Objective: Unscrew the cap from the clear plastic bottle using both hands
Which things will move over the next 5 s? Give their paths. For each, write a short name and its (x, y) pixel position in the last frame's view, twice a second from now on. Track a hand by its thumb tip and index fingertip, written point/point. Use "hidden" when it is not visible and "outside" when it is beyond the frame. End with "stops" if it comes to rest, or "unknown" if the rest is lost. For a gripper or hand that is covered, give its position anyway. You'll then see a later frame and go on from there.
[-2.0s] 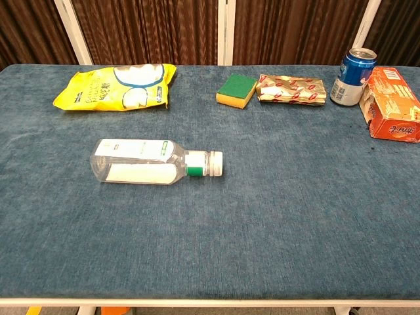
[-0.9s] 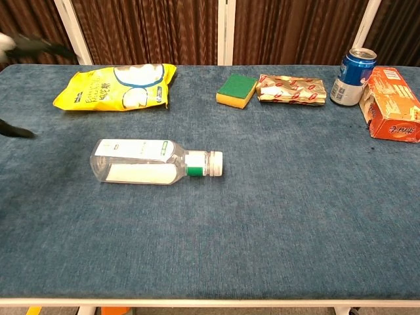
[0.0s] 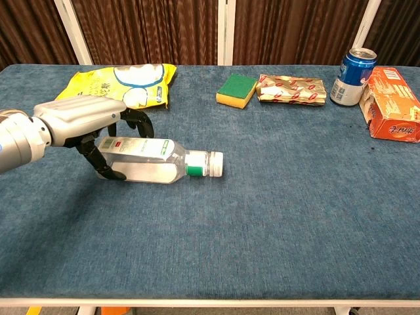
clear plastic bottle: (152, 160) (163, 140) (186, 100) (191, 80) (193, 70) (194, 72) (194, 79) stops
white bottle cap: (219, 164) (228, 119) (258, 62) (262, 34) (269, 21) (269, 23) (267, 32) (267, 28) (266, 32) (267, 28) (269, 30)
left robot hand: (126, 178)/(152, 138) (139, 157)/(152, 117) (158, 131)/(169, 81) (164, 115)/(172, 66) (167, 108)/(175, 57) (167, 109)/(175, 58) (167, 114)/(175, 64) stops
right robot hand: outside outside (385, 53)/(367, 0) (318, 64)/(281, 13) (302, 64)/(272, 11) (293, 67)/(263, 1) (292, 58)/(255, 3) (296, 65)/(262, 12) (294, 65)/(254, 12) (300, 62)/(264, 10) (297, 70)/(261, 16)

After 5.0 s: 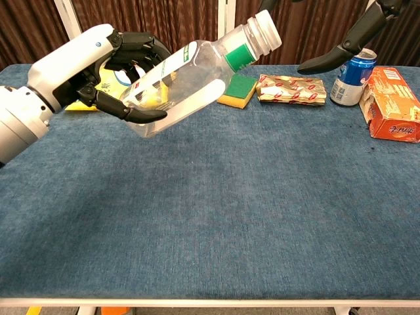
clear plastic bottle: (193, 78) (194, 80) (194, 76) (195, 71) (194, 69) (194, 70) (193, 70) (179, 88) (138, 128) (130, 138) (130, 138)
white bottle cap: (269, 30) (269, 33) (271, 26) (273, 16) (272, 13) (271, 14) (273, 11) (304, 8) (323, 78) (298, 153) (261, 168)
left robot hand: (167, 115)/(175, 63) (167, 117)/(175, 66) (169, 114)/(176, 62) (169, 110)/(175, 57) (168, 109)/(174, 56) (167, 110)/(173, 57) (166, 110)/(172, 57) (153, 120)/(161, 72) (115, 149)/(131, 109) (69, 124)/(86, 71) outside
right robot hand: (297, 70)/(261, 16) (297, 66)/(257, 14) (294, 45)/(261, 0) (284, 37)/(261, 0) (280, 28)/(261, 0) (280, 25)/(261, 0) (281, 21)/(263, 0) (311, 15)/(295, 0) (333, 87)/(315, 66) (317, 154)/(297, 134) (368, 116)/(338, 71)

